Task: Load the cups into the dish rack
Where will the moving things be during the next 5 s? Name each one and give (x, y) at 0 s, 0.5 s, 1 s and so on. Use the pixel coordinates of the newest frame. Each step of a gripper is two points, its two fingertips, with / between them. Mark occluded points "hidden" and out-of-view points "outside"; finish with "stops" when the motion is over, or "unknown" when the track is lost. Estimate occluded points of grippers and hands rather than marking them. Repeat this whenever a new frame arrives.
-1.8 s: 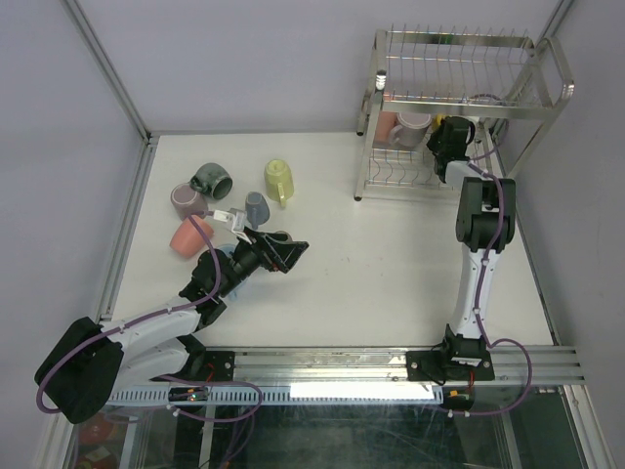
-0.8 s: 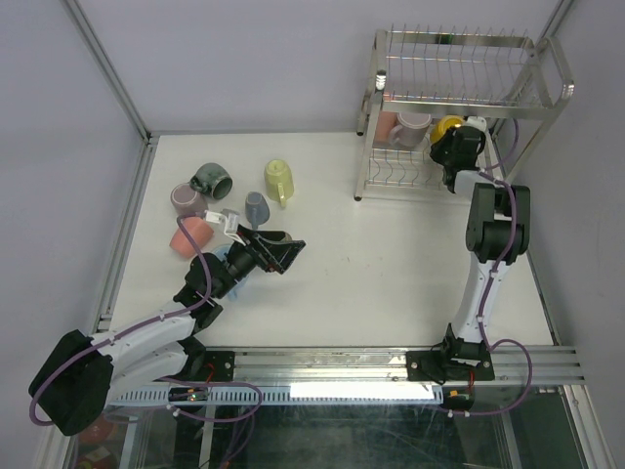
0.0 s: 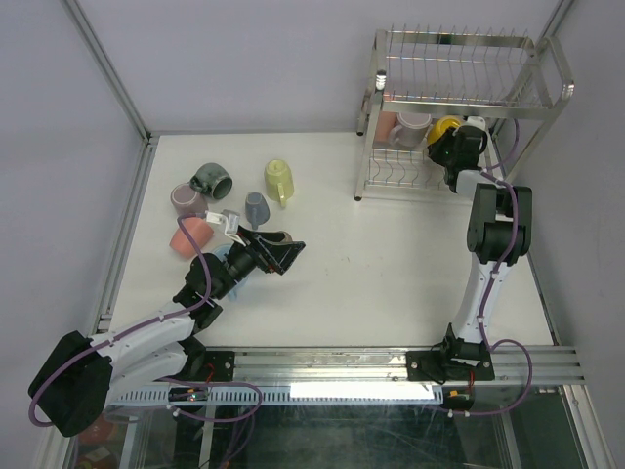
robot's left gripper: (284, 233)/(303, 242) (284, 234)/(303, 242) (283, 235)/(302, 244) (282, 236)/(301, 245) (282, 237)/(301, 245) (284, 238)/(303, 246) (284, 239)/(303, 246) (283, 238)/(302, 245) (276, 238)/(298, 246) (266, 226)/(296, 230) (249, 214)/(266, 214)
robot's right gripper: (431, 147)/(433, 148) (427, 146)/(433, 149) (426, 142)/(437, 146) (442, 152)/(448, 153) (459, 150)/(459, 150) (459, 138)/(459, 138) (450, 142)/(450, 142) (446, 161)/(447, 161) (415, 199)/(418, 195) (395, 230)/(396, 220) (383, 240)/(382, 231)

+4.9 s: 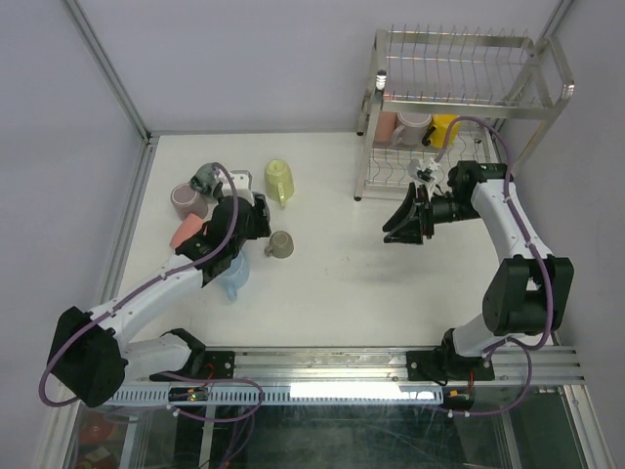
small grey-blue mug: (257, 208) (257, 208) (259, 207) (264, 205) (303, 210) (349, 224) hidden hidden (371, 234) stops
robot's left gripper: (249, 216)/(268, 216) (243, 215)/(259, 215) (253, 216)/(262, 216) (261, 216)/(264, 216) (293, 214)/(296, 214) (348, 239)/(351, 239) (366, 241)/(370, 242) (369, 245)/(372, 245) (362, 243)/(376, 245) (328, 249)/(359, 261) (305, 240)/(334, 252)
robot's right gripper: (384, 240)/(383, 230) (377, 241)/(380, 232) (376, 244)/(379, 234) (379, 242)/(382, 232) (389, 234)/(394, 225) (407, 215)/(417, 211) (410, 214)/(421, 209) (410, 214)/(421, 210) (408, 217)/(418, 213) (403, 223)/(412, 217) (376, 253)/(387, 250)

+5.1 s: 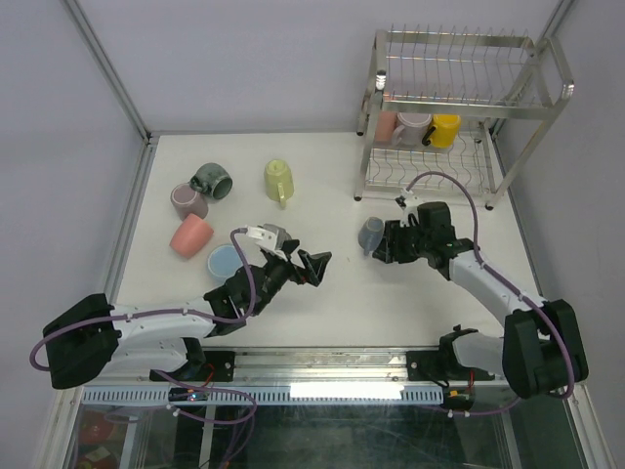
small grey-blue mug: (371, 234) (371, 234) (373, 232) (373, 229) (383, 223) (419, 207) (450, 183) (460, 163) (467, 151) (471, 140) (471, 134)
robot's left gripper: (300, 240)/(330, 252) (295, 240)/(325, 251) (292, 241)/(322, 251) (289, 243)/(319, 254) stops
robot's right gripper: (373, 254)/(385, 253) (362, 248)/(376, 248) (374, 243)/(383, 242) (376, 238)/(380, 237) (382, 235)/(385, 234) (420, 216)/(424, 215) (458, 186)/(462, 185) (462, 173)/(466, 172) (469, 161)/(473, 160) (472, 152)/(476, 152) (470, 147)/(474, 147)

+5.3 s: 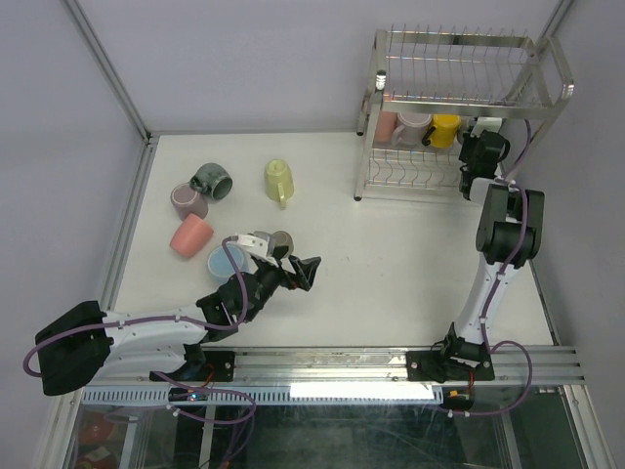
robot's left gripper: (289, 246)/(319, 256) (291, 244)/(322, 254) (292, 244)/(322, 254) (292, 244)/(322, 253) (291, 242)/(321, 252) (282, 240)/(312, 250) (269, 213)/(299, 221) (261, 182)/(288, 182) (260, 152)/(285, 149) (260, 163)/(264, 162) (270, 178)/(273, 177)
robot's right gripper: (470, 141)/(473, 141) (468, 142)/(472, 142) (461, 139)/(477, 140) (455, 155)/(471, 155) (435, 168)/(449, 166) (418, 185)/(428, 181) (411, 210)/(418, 202) (381, 231)/(386, 216) (362, 250)/(365, 234) stops

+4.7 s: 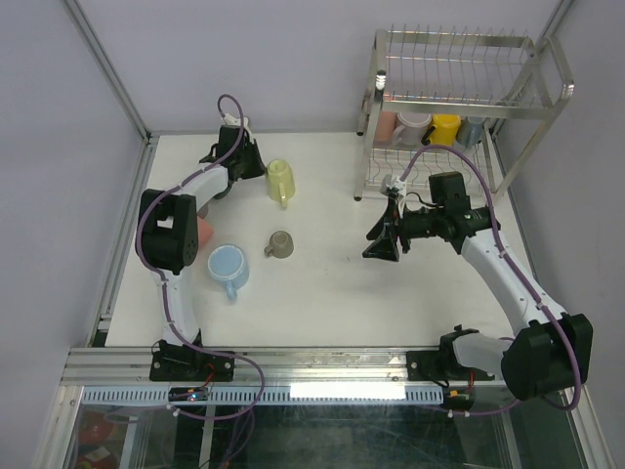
pale lime-green mug: (280, 181) (301, 186) (308, 185) (308, 185) (308, 185) (308, 185) (307, 184) (306, 184) (305, 184) (302, 189) (304, 199)
robot's left gripper: (264, 170)/(267, 170) (285, 191)/(287, 191) (293, 195)/(296, 195) (267, 190)/(279, 192) (225, 193)/(256, 202) (208, 209)/(243, 214) stops
robot's right gripper: (363, 253)/(366, 238) (364, 253)/(367, 237) (359, 241)/(365, 222) (331, 220)/(338, 202) (312, 206)/(322, 191) (310, 199)/(325, 190) (310, 202)/(322, 195) (311, 206)/(320, 201) (312, 200)/(315, 198) (316, 206)/(319, 204) (318, 214)/(320, 211)

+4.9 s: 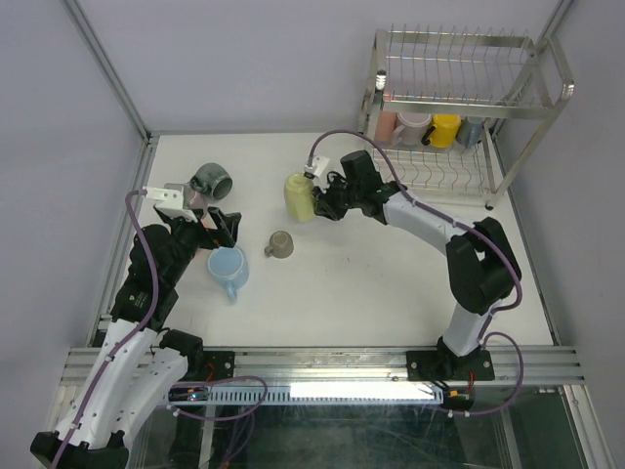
pale lime-green mug: (300, 197) (330, 214) (381, 193) (406, 178) (411, 167) (400, 162) (393, 156) (389, 149) (386, 143) stops
robot's right gripper: (316, 211)/(318, 208) (348, 225)/(349, 222) (396, 206)/(398, 203) (420, 193)/(422, 190) (417, 183)/(420, 181) (404, 181)/(407, 180) (395, 174)/(398, 172) (388, 167)/(391, 166) (385, 161)/(388, 160) (383, 157)/(389, 156) (376, 154)/(391, 150)

